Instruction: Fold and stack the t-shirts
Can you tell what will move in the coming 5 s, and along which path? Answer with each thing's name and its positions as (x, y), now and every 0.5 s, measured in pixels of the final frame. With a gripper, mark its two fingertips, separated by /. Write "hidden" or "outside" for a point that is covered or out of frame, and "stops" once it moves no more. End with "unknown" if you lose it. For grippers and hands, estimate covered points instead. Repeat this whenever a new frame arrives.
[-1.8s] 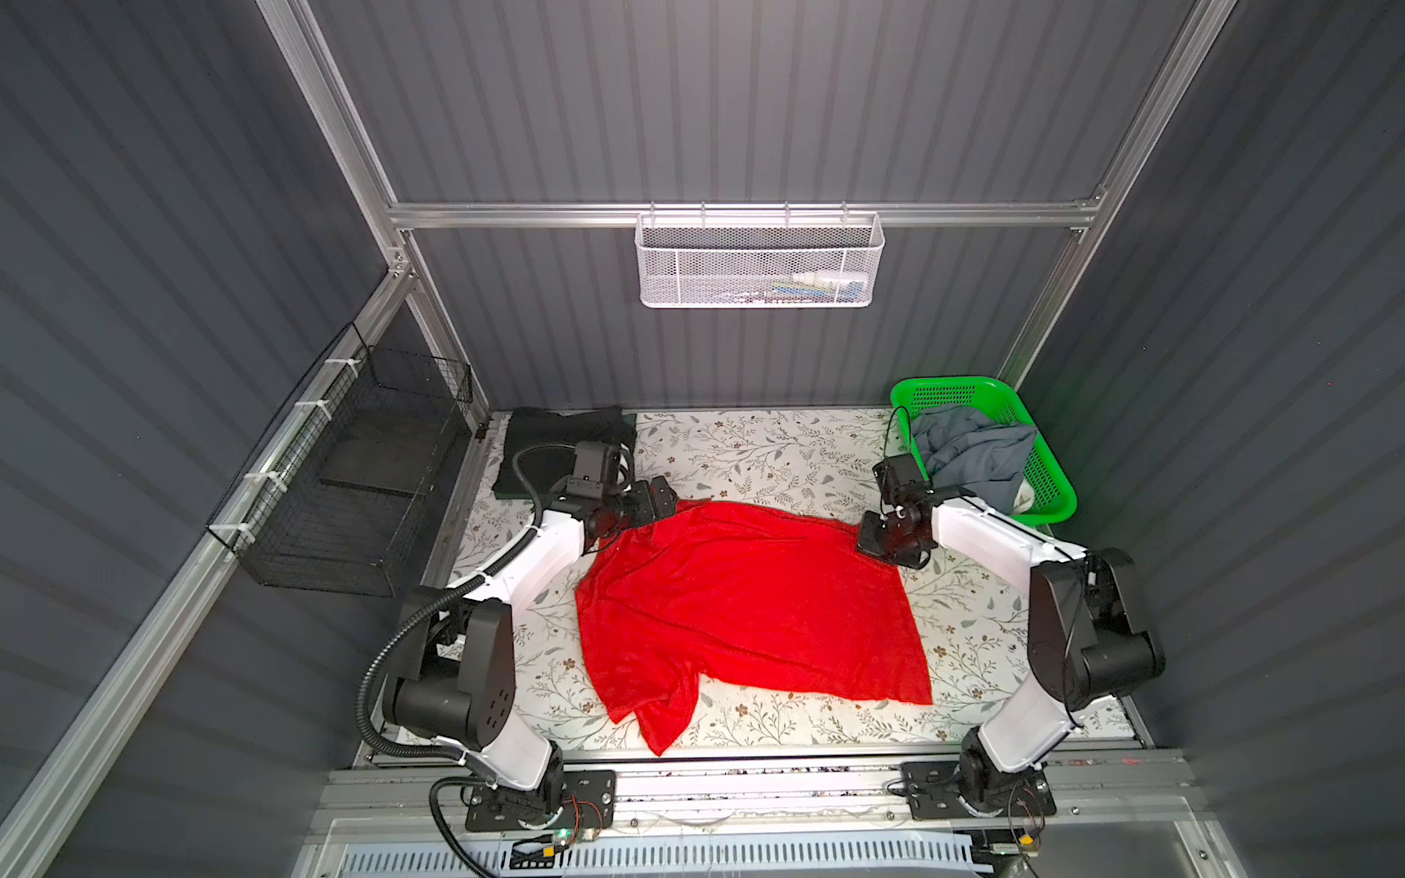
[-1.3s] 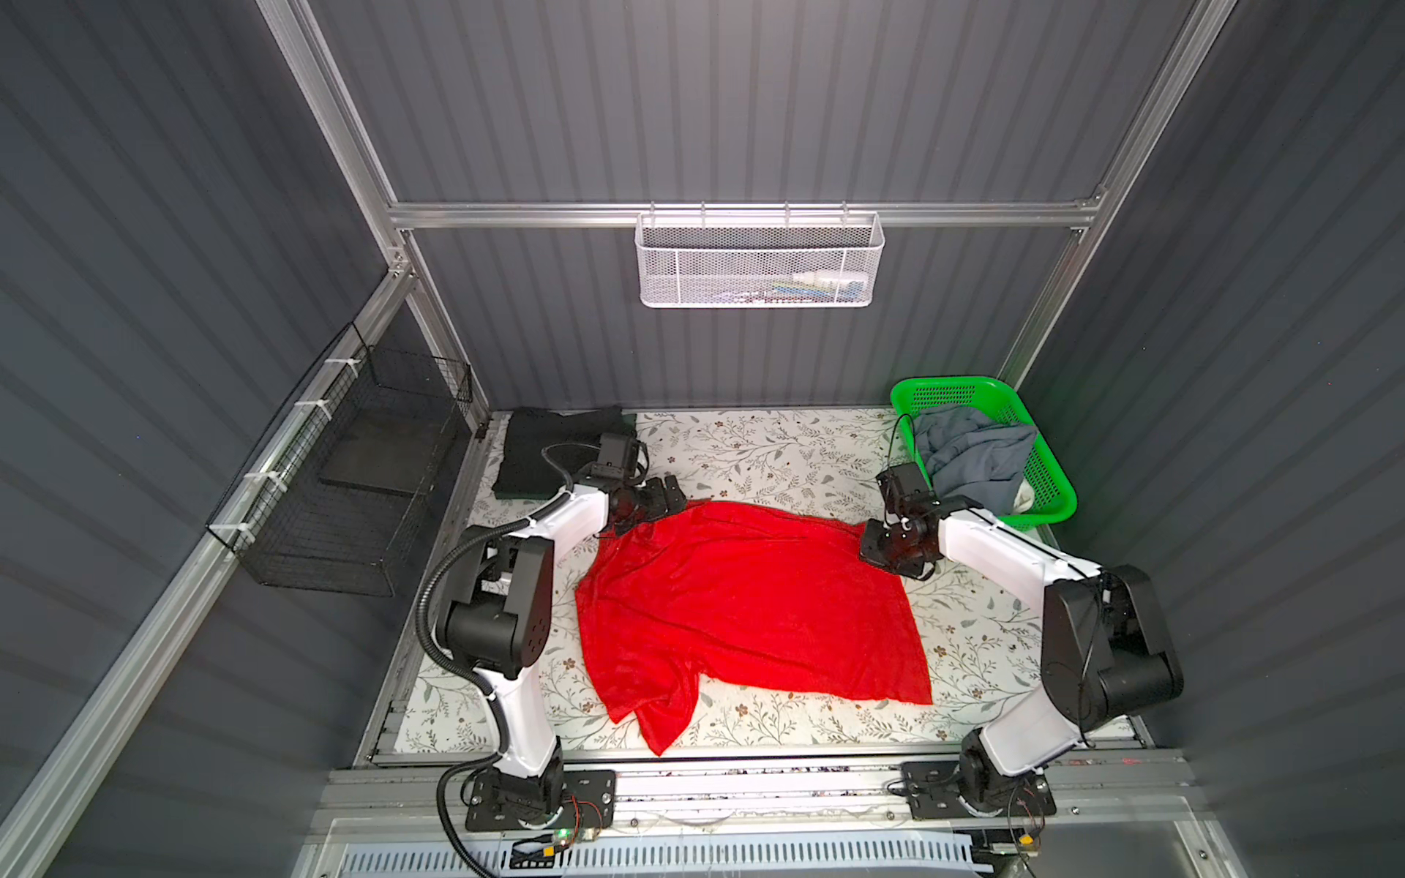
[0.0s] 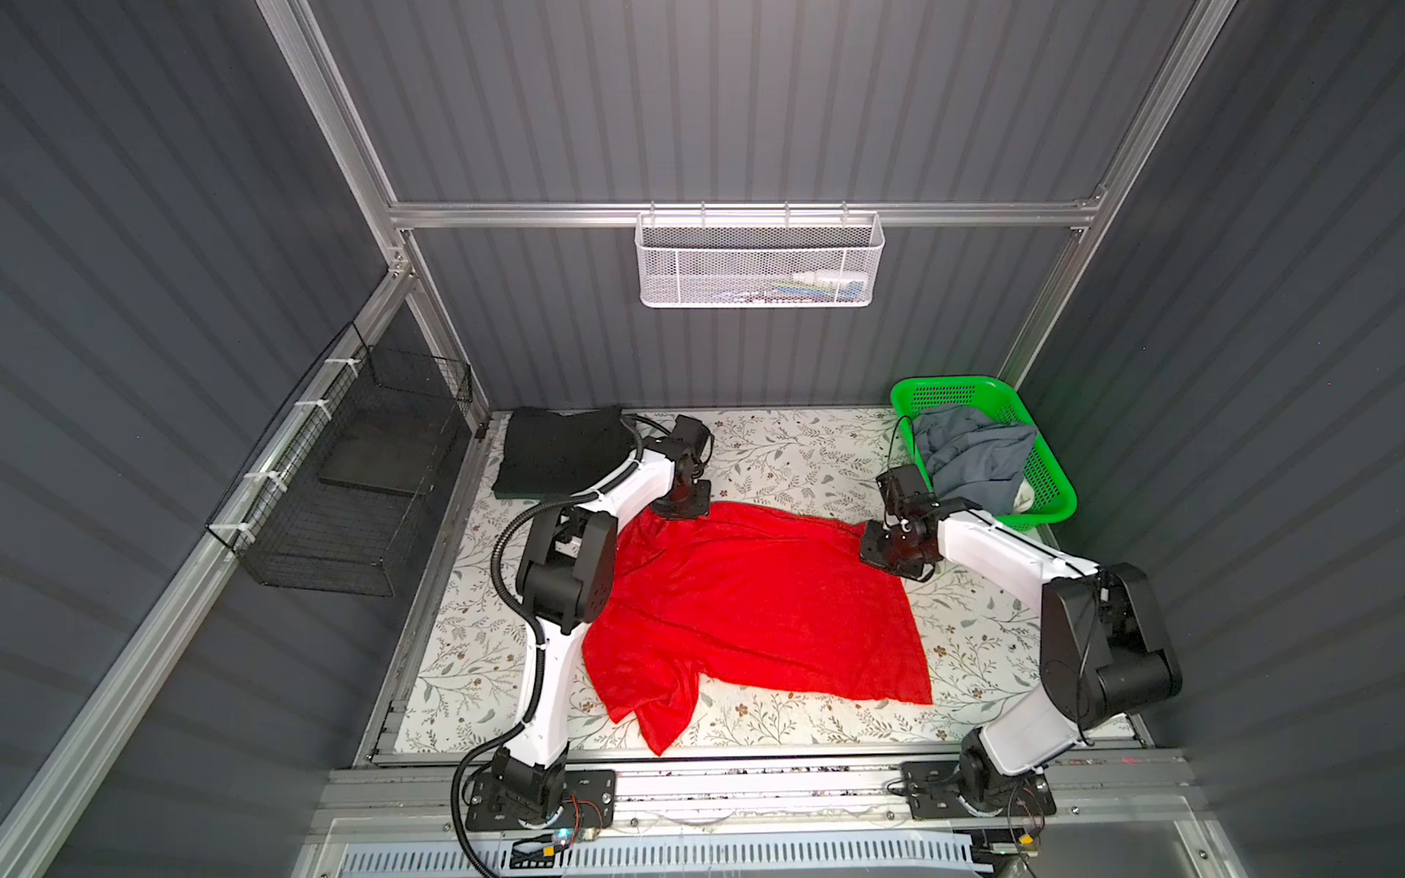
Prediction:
robot's left gripper: (688, 513)/(693, 513) (673, 518)/(673, 518) (654, 564)/(654, 564) (606, 565)/(606, 565) (575, 557)/(575, 557) stops
robot's right gripper: (870, 559)/(874, 561) (871, 560)/(874, 561) (871, 561)/(874, 562) (872, 556)/(878, 558) (876, 543)/(893, 548) (864, 520)/(881, 526) (865, 521)/(879, 526) (864, 526)/(871, 528) (869, 528)/(869, 528) (882, 490)/(882, 490) (864, 490)/(893, 504)

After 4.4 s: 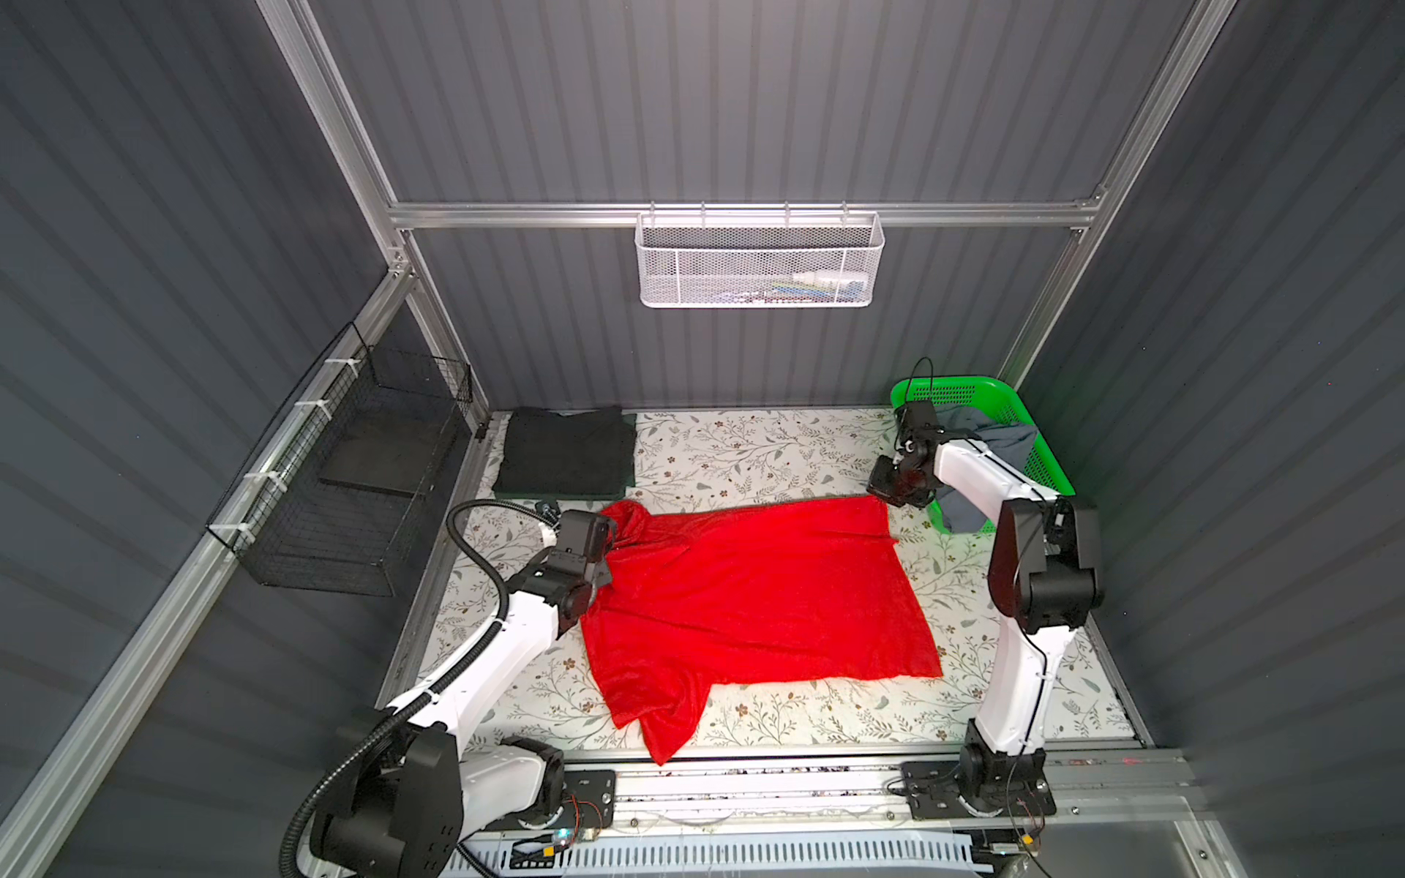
robot's left gripper: (569, 562)/(569, 562) (573, 564)/(573, 564) (582, 562)/(582, 562) (583, 563)/(583, 563) (584, 562)/(584, 562) (595, 513)/(595, 513) (609, 508)/(609, 508) (611, 544)/(611, 544) (582, 567)/(620, 551) (643, 489)/(666, 483) (656, 493)/(675, 490)
robot's right gripper: (880, 497)/(880, 497) (865, 490)/(886, 500) (876, 535)/(896, 547) (875, 552)/(891, 562) (886, 549)/(886, 549) (886, 462)/(886, 462) (891, 481)/(891, 481) (905, 502)/(905, 502) (895, 502)/(921, 514) (876, 553)/(902, 564) (877, 558)/(901, 568)

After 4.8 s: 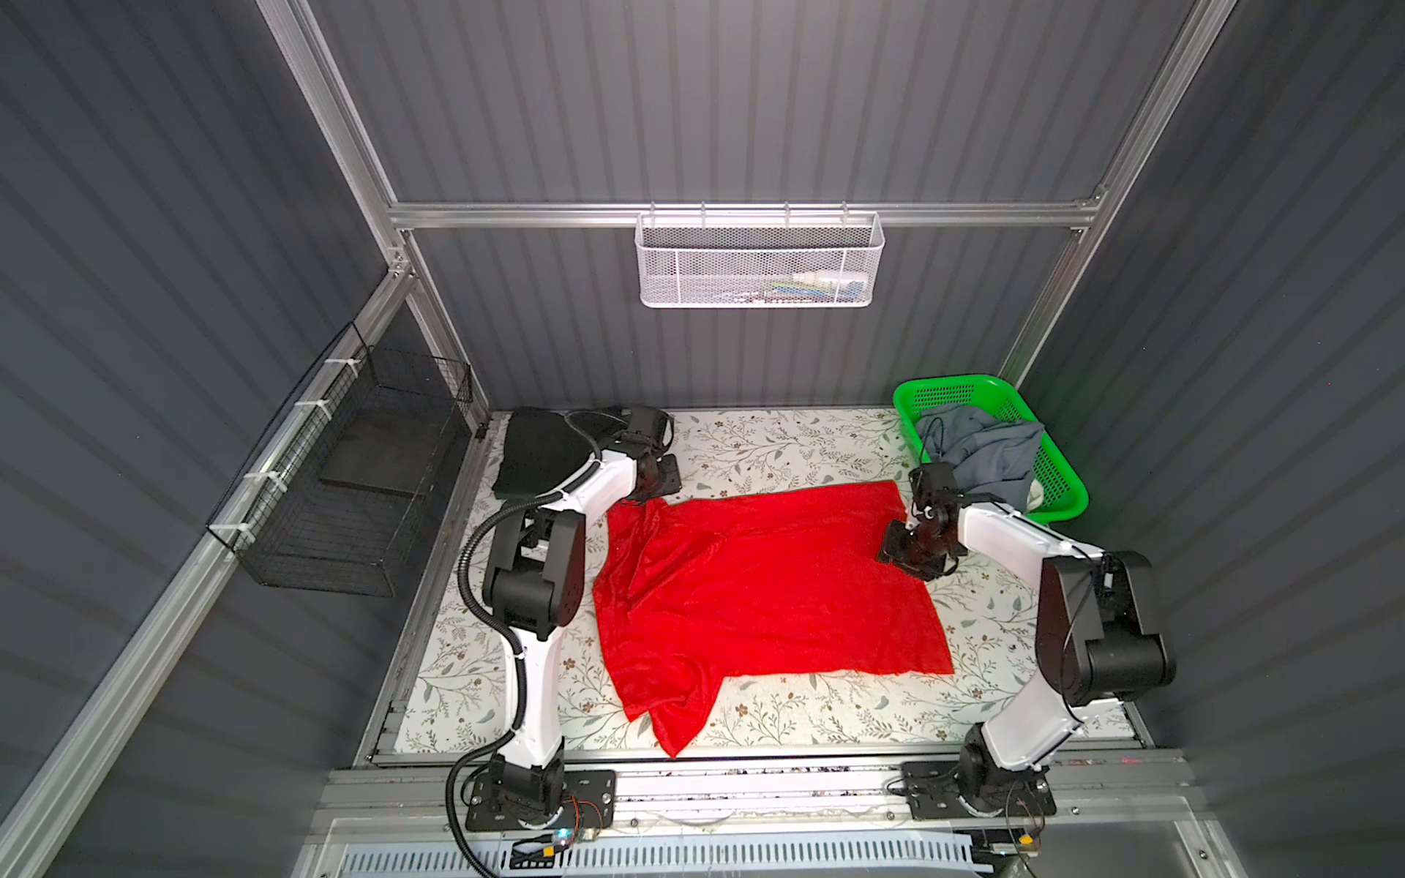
red t-shirt: (764, 593) (764, 593) (764, 593) (760, 593) (760, 593) (760, 593) (760, 593) (760, 593) (758, 586) (757, 572) (756, 561)
robot's left gripper: (655, 487)/(673, 483) (647, 508)/(666, 506) (638, 517)/(647, 516) (600, 508)/(615, 507) (558, 521)/(597, 511) (564, 612)/(618, 596) (599, 670)/(636, 660) (628, 703)/(636, 701) (648, 664)/(648, 664) (646, 629)/(646, 629) (632, 595)/(632, 595)
robot's right gripper: (877, 558)/(901, 568) (876, 555)/(899, 565) (874, 554)/(895, 562) (880, 558)/(897, 564) (889, 542)/(936, 561) (909, 634)/(958, 667) (917, 658)/(947, 682) (928, 666)/(939, 675) (931, 645)/(931, 645) (908, 587)/(908, 587) (903, 561)/(903, 561)

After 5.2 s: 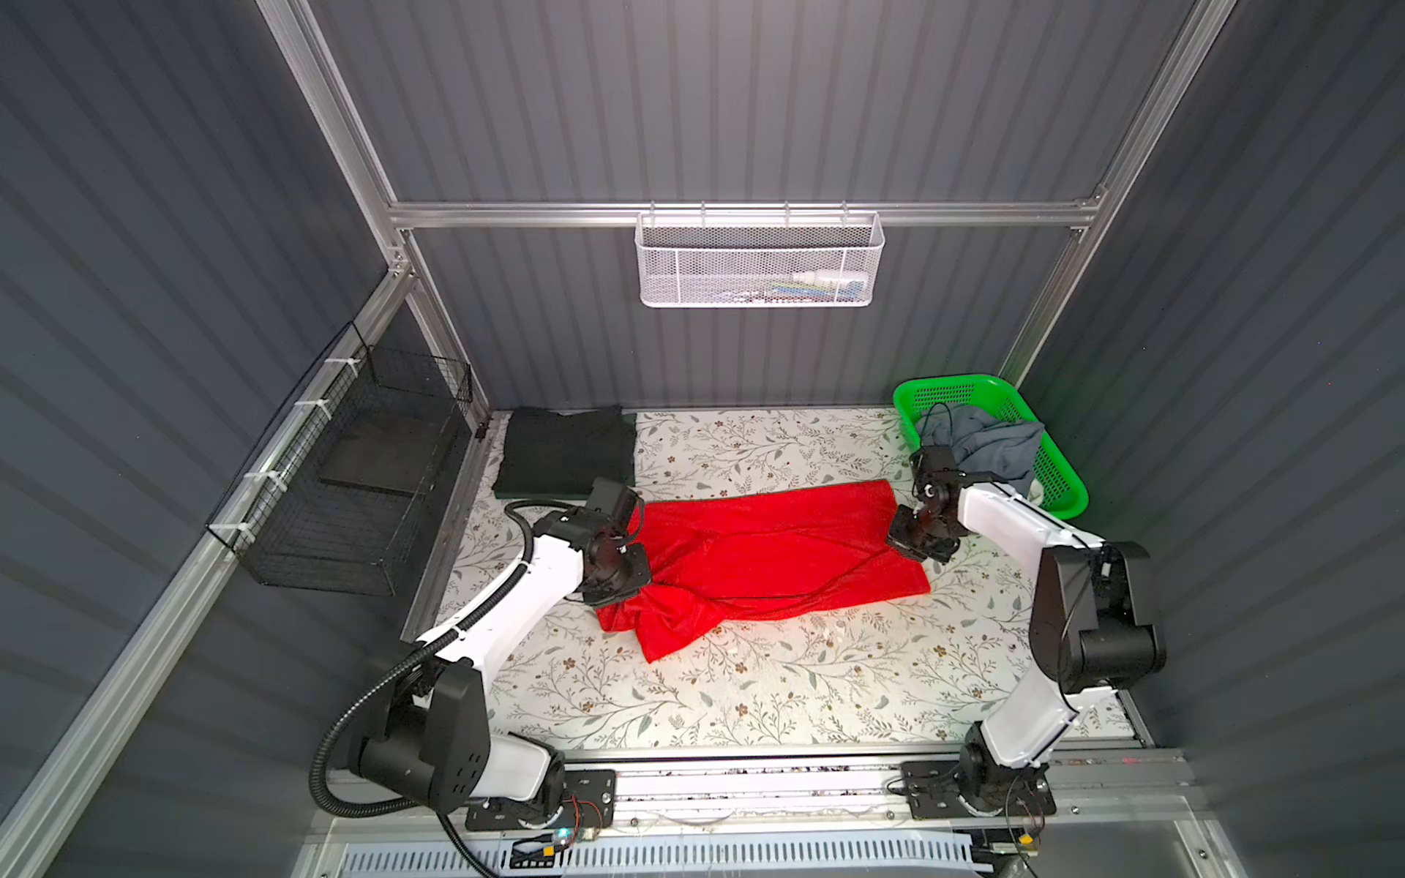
robot's left gripper: (633, 589)/(633, 589) (624, 578)/(624, 578) (591, 552)/(635, 538) (550, 541)/(605, 522) (536, 539)/(592, 516) (535, 537)/(590, 513) (532, 543)/(587, 518) (529, 551)/(585, 527) (530, 553)/(587, 530) (540, 556)/(596, 536) (641, 561)/(680, 563)
robot's right gripper: (902, 552)/(902, 552) (897, 542)/(897, 542) (871, 527)/(909, 543) (761, 571)/(797, 576) (668, 619)/(699, 614) (668, 631)/(683, 628) (679, 619)/(679, 619) (677, 591)/(677, 591) (684, 557)/(684, 557) (690, 517)/(693, 518) (776, 499)/(804, 505)

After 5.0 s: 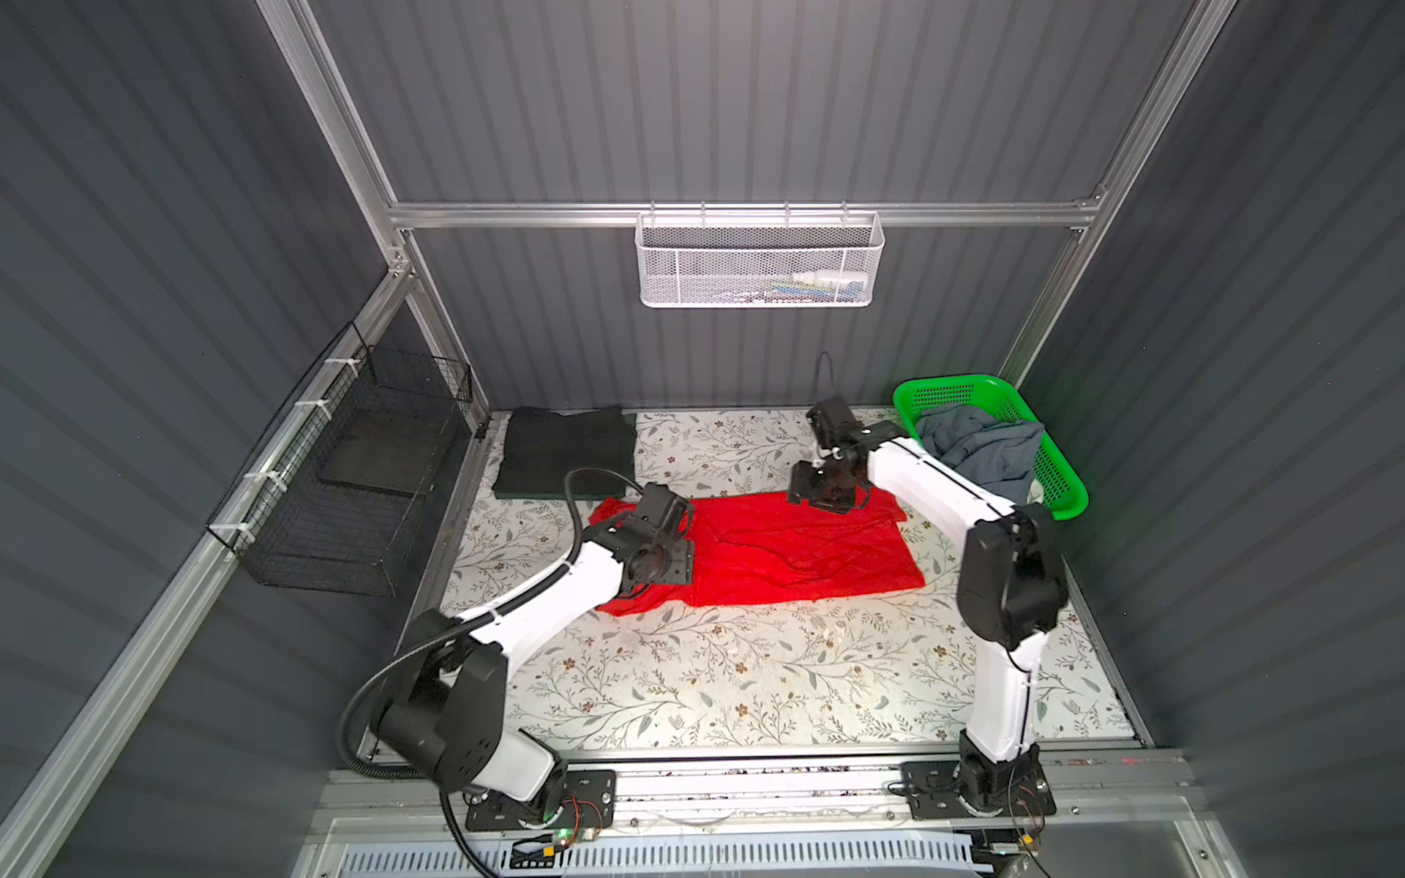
red t-shirt: (753, 549) (756, 545) (782, 539) (812, 546) (812, 567) stops
robot's left gripper: (646, 560)/(684, 561) (672, 560)/(701, 561) (698, 519)/(724, 522) (737, 478)/(765, 486) (715, 447)/(753, 466) (680, 438)/(727, 449) (713, 460)/(749, 468) (742, 457)/(776, 461) (765, 450)/(800, 456) (764, 458)/(804, 475) (745, 445)/(783, 455)
robot's right gripper: (787, 500)/(815, 506) (828, 544)/(853, 548) (840, 557)/(863, 560) (828, 606)/(846, 607) (809, 642)/(826, 643) (812, 593)/(842, 600) (836, 568)/(866, 575) (837, 591)/(865, 597) (833, 589)/(858, 597) stops

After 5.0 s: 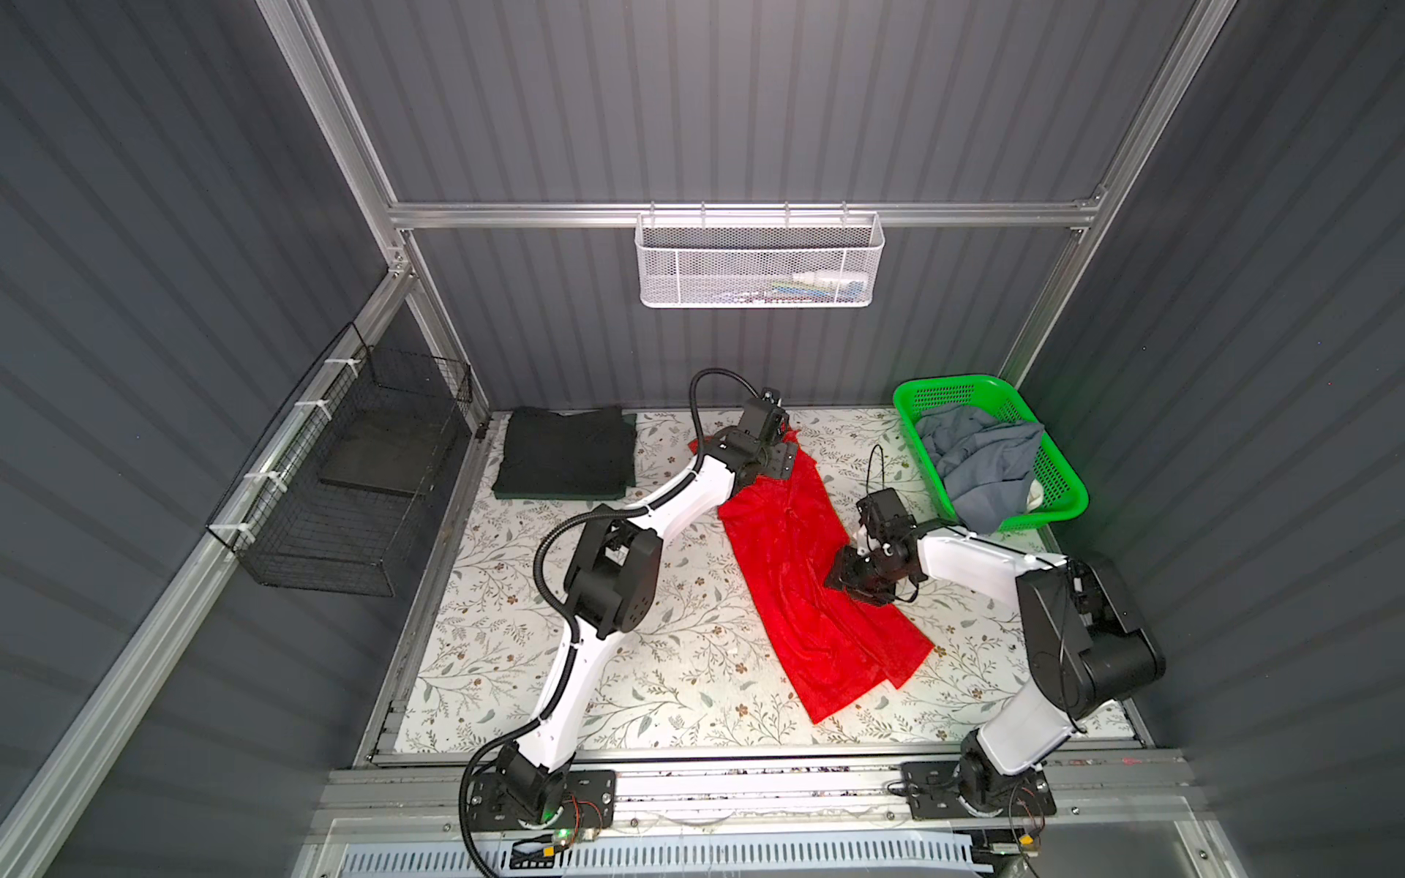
red t-shirt: (810, 571) (806, 569) (778, 561) (773, 560) (773, 560) (773, 560) (771, 560) (771, 560) (771, 560) (772, 560) (773, 537)
robot's left gripper: (746, 441)/(785, 451) (747, 474)/(781, 481) (746, 450)/(779, 450) (738, 451)/(778, 451) (702, 465)/(750, 468) (671, 595)/(713, 600) (680, 635)/(712, 635) (678, 662)/(708, 660) (706, 675)/(725, 675) (710, 686)/(710, 686) (731, 616)/(731, 616)
robot's right gripper: (825, 586)/(849, 595) (819, 591)/(842, 600) (793, 607)/(817, 614) (797, 615)/(837, 630) (811, 619)/(860, 637) (826, 668)/(861, 684) (812, 665)/(836, 678) (819, 678)/(841, 690) (826, 685)/(830, 688) (835, 693)/(836, 693) (832, 623)/(832, 623)

